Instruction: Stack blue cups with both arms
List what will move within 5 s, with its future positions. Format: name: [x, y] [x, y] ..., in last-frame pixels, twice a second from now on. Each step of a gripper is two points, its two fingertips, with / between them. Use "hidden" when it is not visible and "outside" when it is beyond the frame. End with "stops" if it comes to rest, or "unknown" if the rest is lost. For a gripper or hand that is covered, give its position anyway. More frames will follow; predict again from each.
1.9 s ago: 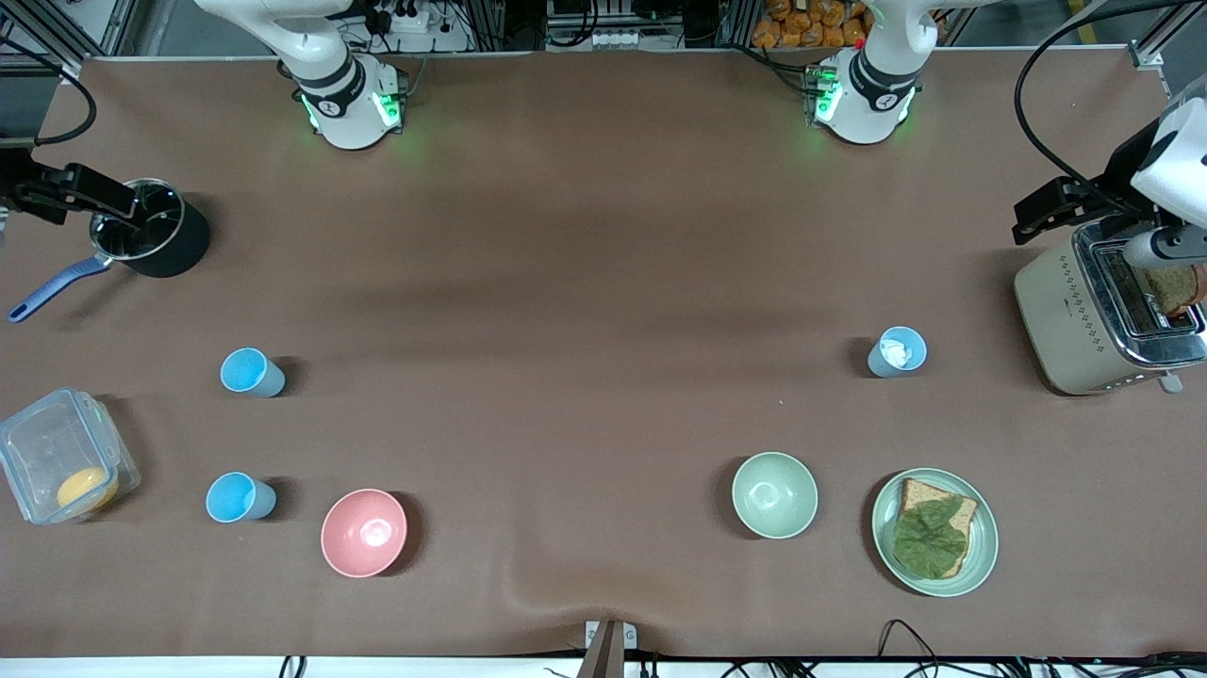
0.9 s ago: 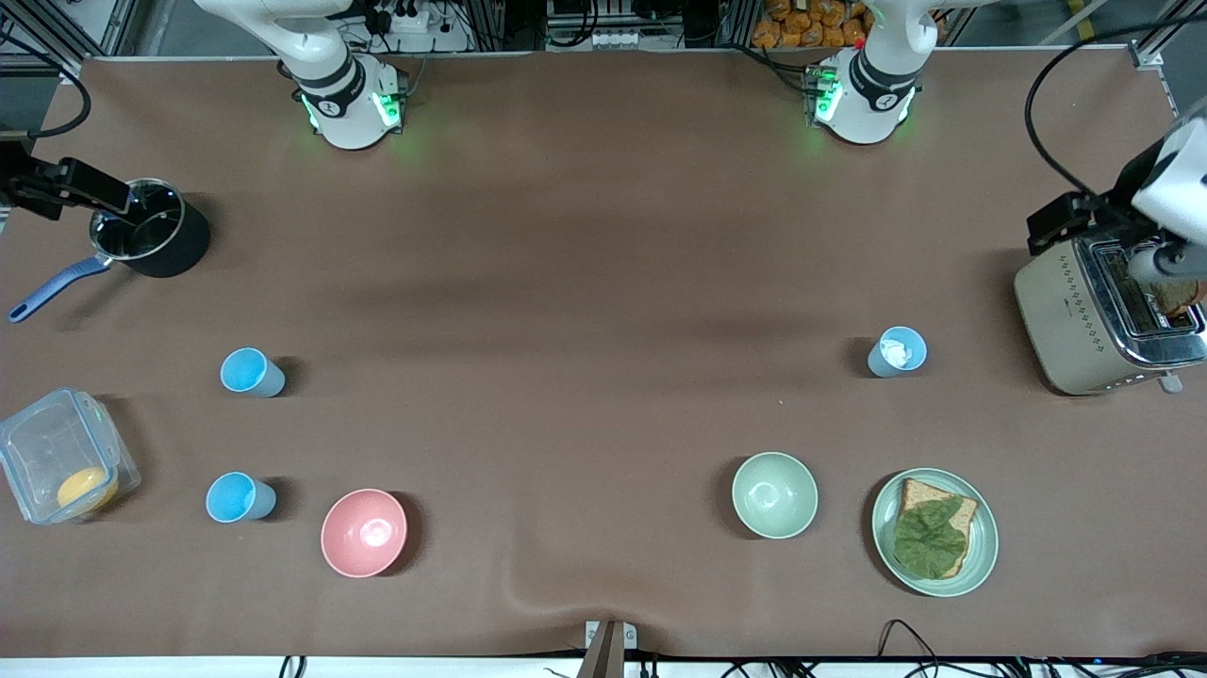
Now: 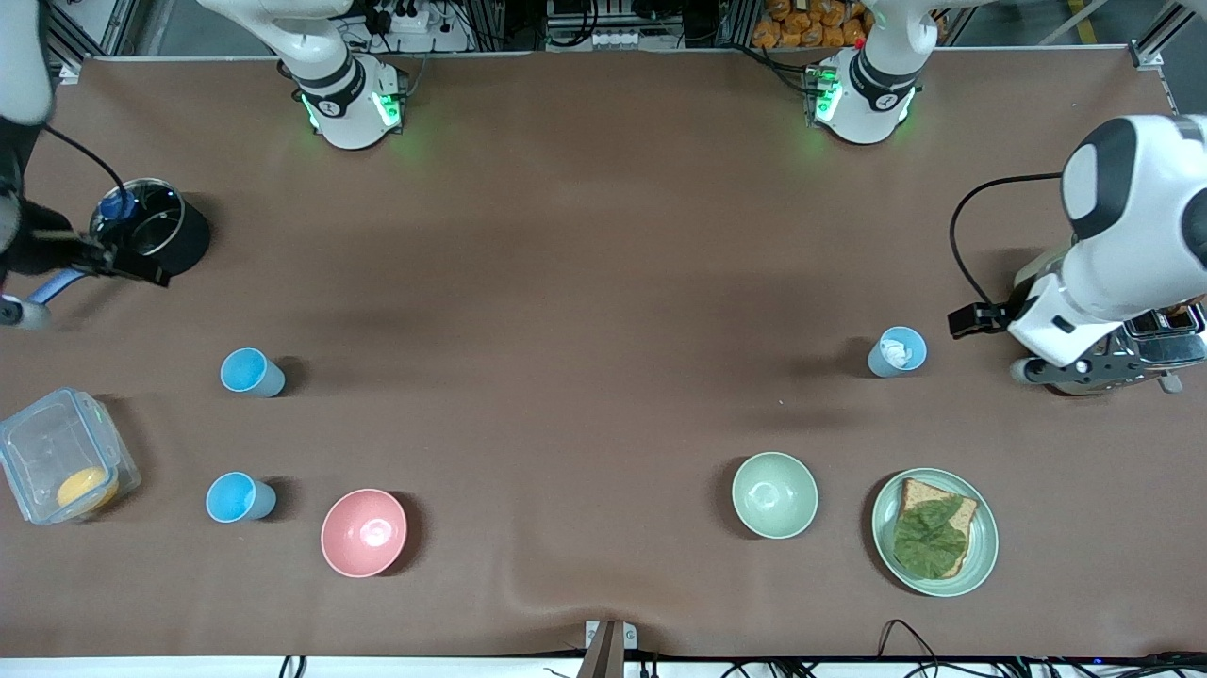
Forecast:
blue cup: [251, 373] [251, 373] [251, 373] [250, 373] [245, 376] [241, 380] [233, 358] [225, 326] [216, 295] [245, 300] [279, 313]
pale blue cup with white contents: [898, 352] [898, 352] [898, 352] [897, 353] [890, 356] [883, 359] [813, 345] [719, 325] [625, 304] hidden hidden
robot's left gripper: [958, 334]/[1022, 330] [924, 334]/[982, 331] [917, 337]/[970, 333] [906, 350]/[955, 346] [905, 351]/[921, 350] [905, 357]/[907, 357] [834, 354]/[837, 354] [704, 311]/[706, 311] [635, 298]/[637, 298] [610, 293]/[612, 293] [614, 298]/[618, 298]
robot's right gripper: [103, 270]/[165, 280] [157, 329]/[208, 342] [201, 352]/[247, 365] [220, 356]/[257, 366] [237, 361]/[240, 362] [224, 374]/[227, 375] [215, 357]/[218, 357] [198, 294]/[201, 294] [196, 288]/[200, 288] [216, 308]/[219, 308] [261, 310]/[264, 311]

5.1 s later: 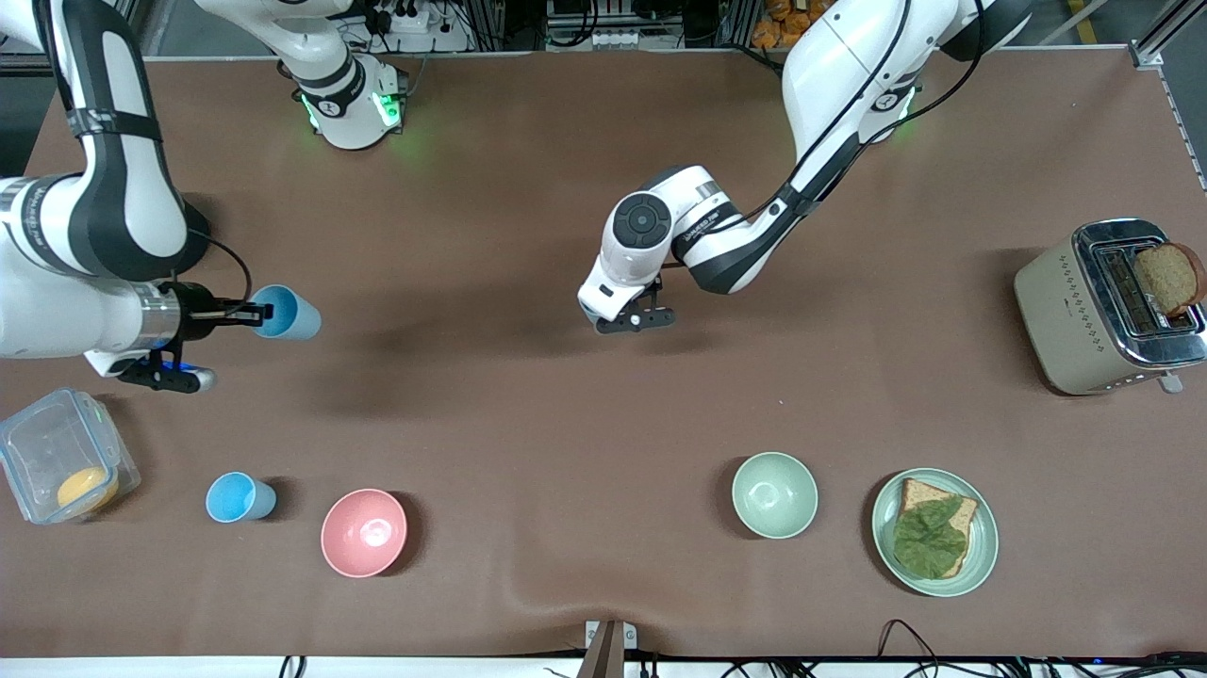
blue cup: [287, 313] [345, 313] [468, 306] [532, 298] [596, 290] stops
robot's left gripper: [613, 299]/[620, 298] [612, 319]/[654, 311] [747, 337]/[811, 321] [889, 336]/[957, 319] [1009, 286]/[1082, 272] [1051, 266]/[1127, 253] [1053, 258]/[1130, 246] [1054, 253]/[1131, 241] [1033, 246]/[1112, 237] stops
robot's right gripper: [266, 310]/[269, 311] [321, 309]/[324, 309] [466, 294]/[469, 296] [537, 288]/[540, 290] [574, 281]/[577, 283] [583, 278]/[586, 279] [585, 277]/[590, 279] [568, 272]/[602, 287] [509, 297]/[557, 316] [398, 332]/[449, 342] [278, 331]/[329, 336]

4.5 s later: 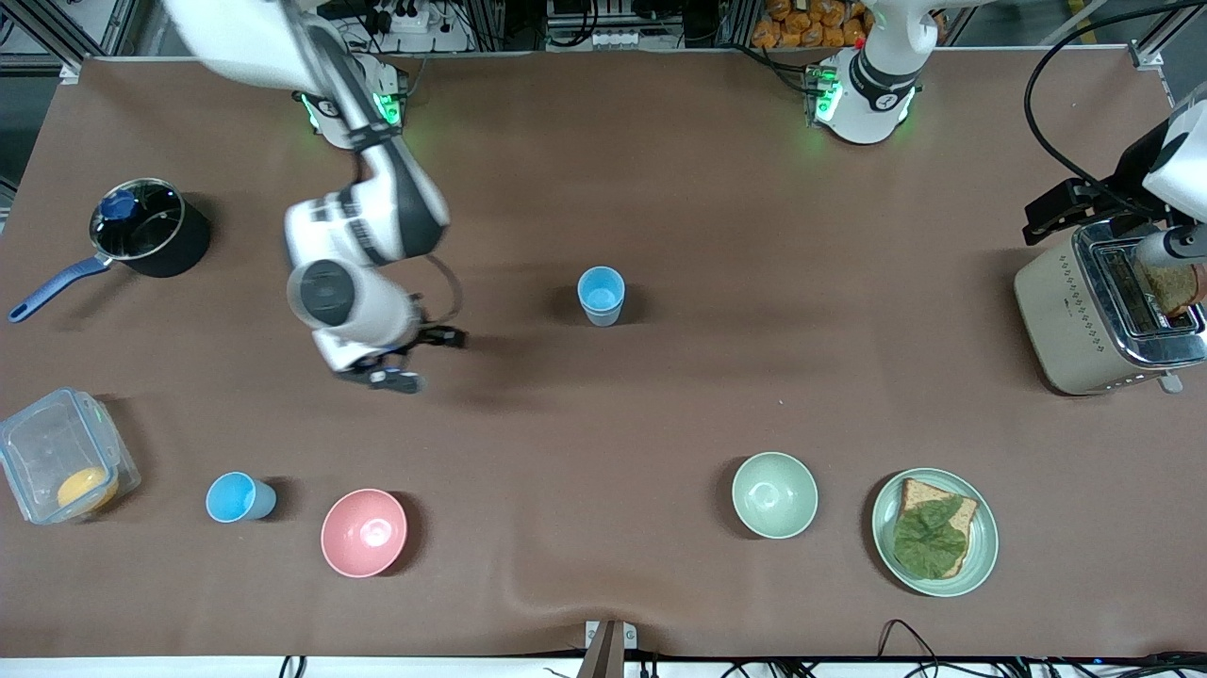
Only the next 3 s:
robot's right gripper: [398, 332]/[449, 342] [278, 331]/[329, 336] [205, 290]/[265, 290] [131, 238]/[206, 230] [80, 209]/[160, 206] [89, 236]/[166, 236] [84, 237]/[160, 238]

